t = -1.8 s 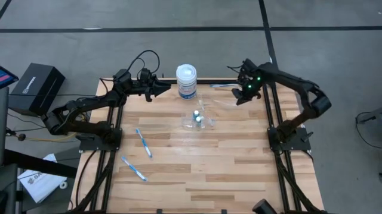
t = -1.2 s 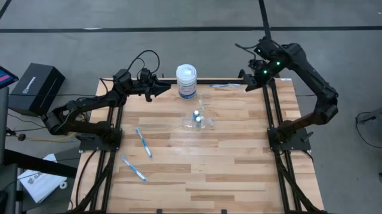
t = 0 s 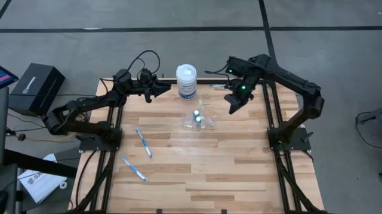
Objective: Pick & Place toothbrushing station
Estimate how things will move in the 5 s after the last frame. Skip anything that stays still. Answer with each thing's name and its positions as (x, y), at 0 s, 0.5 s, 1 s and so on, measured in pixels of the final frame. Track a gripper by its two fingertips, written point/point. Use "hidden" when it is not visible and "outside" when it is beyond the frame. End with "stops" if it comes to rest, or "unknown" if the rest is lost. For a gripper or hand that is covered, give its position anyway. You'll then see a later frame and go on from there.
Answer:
white toothbrush: (221, 117) (218, 117) (214, 119) (210, 119) stops
robot's left gripper: (171, 86)/(170, 88) (171, 86)/(170, 88) (171, 86)/(170, 88) (171, 86)/(170, 88) (171, 86)/(170, 88) (171, 86)/(170, 88) (172, 79)/(171, 81) (161, 49)/(161, 51) (160, 43)/(161, 45) (160, 45)/(161, 47) (161, 50)/(162, 51)
robot's right gripper: (230, 114)/(230, 114) (227, 113)/(227, 113) (223, 115)/(223, 115) (217, 117)/(217, 117) (216, 116)/(217, 116) (210, 99)/(214, 99) (209, 75)/(207, 74) (214, 58)/(213, 52) (197, 64)/(197, 61) (206, 18)/(198, 8) (202, 2)/outside

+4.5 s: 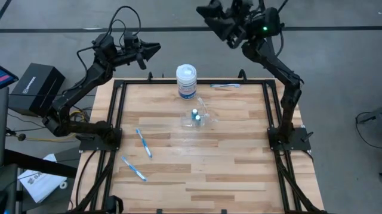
blue and white toothbrush: (144, 143) (144, 143) (144, 143) (144, 143) (144, 143) (144, 143) (144, 143) (144, 143) (144, 143) (161, 118) (168, 97)
robot's left gripper: (160, 45)/(161, 47) (161, 50)/(162, 51) (157, 92)/(158, 93) (151, 116)/(153, 116) (146, 129)/(150, 128) (139, 134)/(147, 131) (134, 136)/(141, 134) (138, 136)/(144, 134) (138, 134)/(141, 133) (158, 110)/(158, 110) (166, 89)/(166, 89)
robot's right gripper: (206, 18)/(198, 8) (202, 2)/outside (235, 4)/outside (240, 9)/outside (236, 11)/(232, 1) (236, 11)/(232, 1) (236, 11)/(232, 2) (235, 13)/(231, 4) (234, 13)/(230, 5) (236, 9)/(233, 2) (238, 3)/outside

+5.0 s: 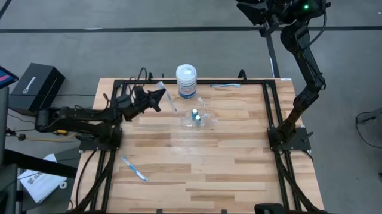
blue and white toothbrush: (168, 97) (184, 102) (186, 107) (188, 112) stops
robot's left gripper: (166, 89)/(166, 89) (184, 92)/(184, 92) (190, 104)/(190, 104) (191, 109)/(192, 110) (190, 105)/(193, 110) (183, 91)/(185, 96) (151, 115)/(153, 120) (140, 135)/(145, 134) (145, 155)/(151, 153) (154, 140)/(159, 138) (157, 142)/(162, 141)
robot's right gripper: (238, 3)/outside (239, 1)/outside (239, 1)/outside (239, 1)/outside (239, 2)/outside (239, 3)/outside (239, 9)/(235, 3) (238, 14)/(234, 7) (238, 16)/(235, 9) (237, 14)/(234, 7) (236, 2)/outside

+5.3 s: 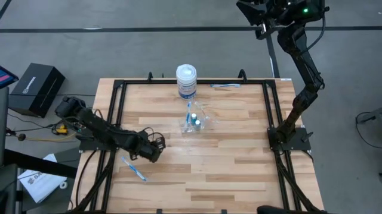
blue and white toothbrush: (134, 169) (134, 169) (134, 169) (134, 169) (134, 169) (134, 169) (131, 168) (128, 171) (135, 167) (153, 171) (168, 142)
robot's left gripper: (153, 152)/(157, 151) (159, 134)/(161, 134) (141, 140)/(142, 143) (123, 148)/(120, 154) (120, 154)/(117, 159) (126, 157)/(124, 163) (128, 162)/(127, 167) (124, 166)/(122, 171) (128, 169)/(128, 169) (147, 176)/(147, 176) (166, 147)/(166, 147)
robot's right gripper: (238, 1)/outside outside (238, 4)/outside (227, 14)/(223, 8) (222, 23)/(218, 16) (221, 24)/(217, 17) (219, 25)/(215, 19) (219, 27)/(215, 20) (219, 27)/(215, 20) (218, 28)/(214, 21) (202, 54)/(200, 48)

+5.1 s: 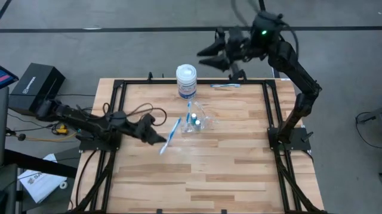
blue and white toothbrush: (171, 136) (167, 114) (169, 105) (172, 99) (173, 94) (172, 93) (171, 92) (173, 96) (177, 102) (176, 101) (175, 99)
robot's left gripper: (166, 142)/(166, 142) (163, 119)/(163, 119) (166, 111)/(166, 111) (165, 101)/(165, 101) (171, 97)/(171, 97) (170, 96)/(170, 96) (170, 96)/(170, 96) (171, 95)/(171, 95) stops
robot's right gripper: (199, 61)/(197, 55) (196, 84)/(195, 77) (183, 94)/(182, 87) (180, 102)/(178, 95) (176, 107)/(174, 101) (176, 109)/(174, 102) (173, 107)/(171, 101) (170, 109)/(168, 103) (169, 106)/(168, 100) (169, 101)/(168, 99) (168, 100)/(168, 100)

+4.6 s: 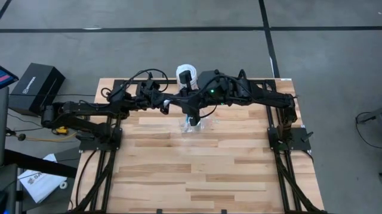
blue and white toothbrush: (176, 100) (175, 99) (175, 97) (181, 86) (180, 88) (171, 103) (177, 108) (183, 109) (183, 108) (178, 111) (179, 111)
robot's left gripper: (173, 96)/(173, 96) (173, 93)/(173, 93) (177, 92)/(173, 90) (174, 81)/(172, 83) (163, 71)/(161, 74) (159, 78)/(156, 81) stops
robot's right gripper: (169, 101)/(168, 99) (168, 99)/(168, 99) (168, 100)/(168, 100) (172, 83)/(172, 83) (174, 75)/(174, 75) (165, 93)/(165, 93) (178, 96)/(178, 96) (183, 96)/(183, 96) (185, 95)/(185, 95) (176, 98)/(176, 98) (176, 99)/(176, 99)

